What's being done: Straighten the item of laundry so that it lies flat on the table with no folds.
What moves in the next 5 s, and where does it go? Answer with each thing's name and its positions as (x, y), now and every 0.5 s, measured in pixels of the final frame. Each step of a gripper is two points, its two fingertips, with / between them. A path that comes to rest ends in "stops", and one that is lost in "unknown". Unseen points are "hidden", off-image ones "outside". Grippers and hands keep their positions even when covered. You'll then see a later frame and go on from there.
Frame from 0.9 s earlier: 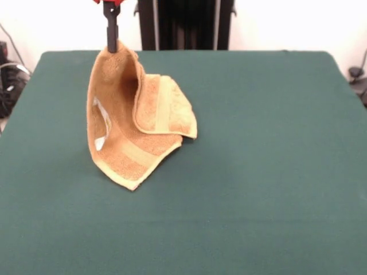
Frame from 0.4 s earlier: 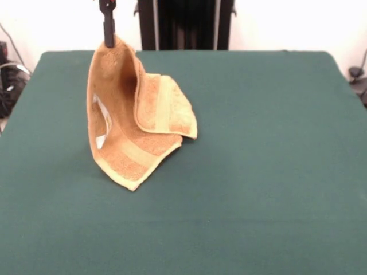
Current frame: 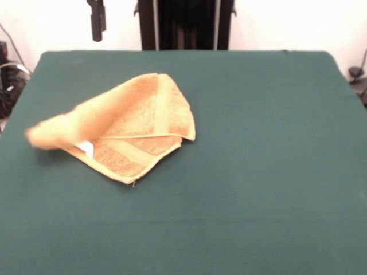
gripper: (97, 35)/(101, 28) (88, 27)/(93, 21) (96, 36)/(102, 30) (118, 56)/(122, 50) (131, 99)/(134, 90) (149, 127)/(153, 115) (171, 124)/(176, 112) (141, 103)/(152, 93) (134, 108)/(145, 98) (170, 116)/(176, 105) (142, 124)/(152, 112)

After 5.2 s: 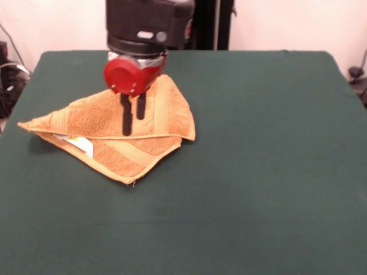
gripper: (126, 129)/(137, 117) (137, 142)/(146, 129) (167, 152)/(175, 139) (155, 150)/(165, 138) (150, 137)/(161, 126) (148, 138)/(161, 127) (145, 137)/(158, 127) (146, 132)/(159, 123) (158, 129)/(170, 120) (160, 137)/(172, 129) (162, 143)/(173, 135)

